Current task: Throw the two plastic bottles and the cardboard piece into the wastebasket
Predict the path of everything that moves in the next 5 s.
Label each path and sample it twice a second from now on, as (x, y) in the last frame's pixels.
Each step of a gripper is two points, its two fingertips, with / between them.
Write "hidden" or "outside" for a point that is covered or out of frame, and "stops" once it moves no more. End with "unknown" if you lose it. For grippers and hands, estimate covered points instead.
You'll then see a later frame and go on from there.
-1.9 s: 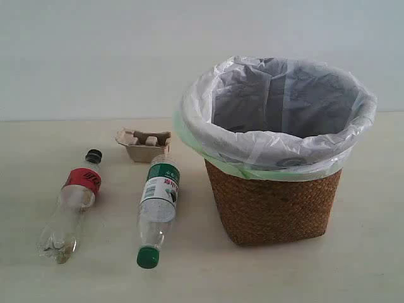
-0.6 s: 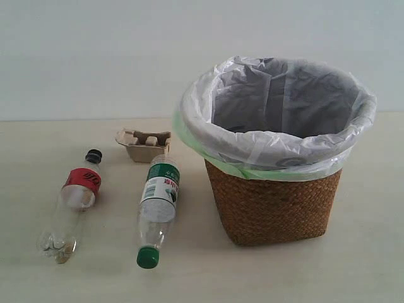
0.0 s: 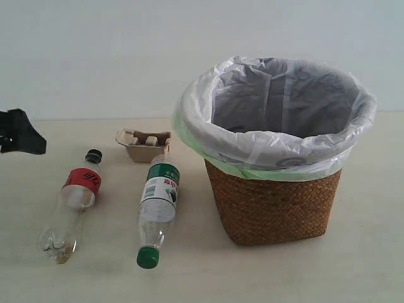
clear bottle with red label: (72, 206) (72, 206) (73, 205) (103, 139) (132, 73) (266, 84) (269, 134) hidden hidden hidden hidden
clear bottle with green cap: (158, 208) (158, 208) (158, 208) (158, 208) (158, 208) (158, 208) (158, 208) (158, 208) (158, 208) (155, 208) (145, 210)
robot's left gripper: outside/(41, 146) (49, 196)/(90, 204) (63, 210)/(90, 215) (24, 148)/(56, 156) outside outside (165, 25)/(216, 36) (84, 100)/(139, 119) (109, 188)/(164, 198) (137, 210)/(184, 218) (129, 211)/(157, 221)

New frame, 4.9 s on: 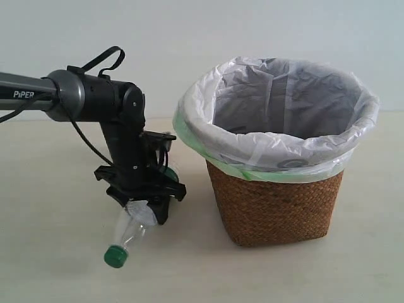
clear bottle with green cap: (145, 210) hidden hidden (229, 66) hidden hidden hidden hidden hidden hidden hidden
robot's left gripper: (136, 213)/(164, 222) (81, 117)/(113, 132) outside outside outside (78, 14)/(118, 25) (108, 97)/(151, 105) (122, 109)/(166, 112) (135, 111)/(169, 133) (160, 110)/(168, 152) (161, 123)/(166, 165)

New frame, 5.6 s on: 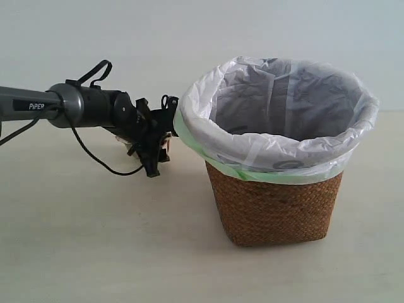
brown cardboard tray piece: (145, 146) (124, 153) (103, 177) (96, 208) (93, 231) (80, 223) (41, 164) (11, 74) (173, 81) (294, 129) (314, 140)
robot's left gripper: (163, 138)/(167, 161) (148, 146)/(153, 169) (117, 160)/(139, 172) (93, 191)/(133, 202) (72, 203)/(118, 225) (77, 233)/(112, 245) (51, 185)/(69, 194) outside/(21, 40) outside (175, 2)/(219, 5) (160, 29)/(162, 29)

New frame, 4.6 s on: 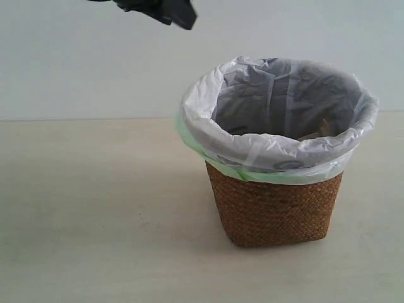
robot's left gripper: (172, 16)/(191, 20) (153, 10)/(155, 10) outside outside outside outside outside stops

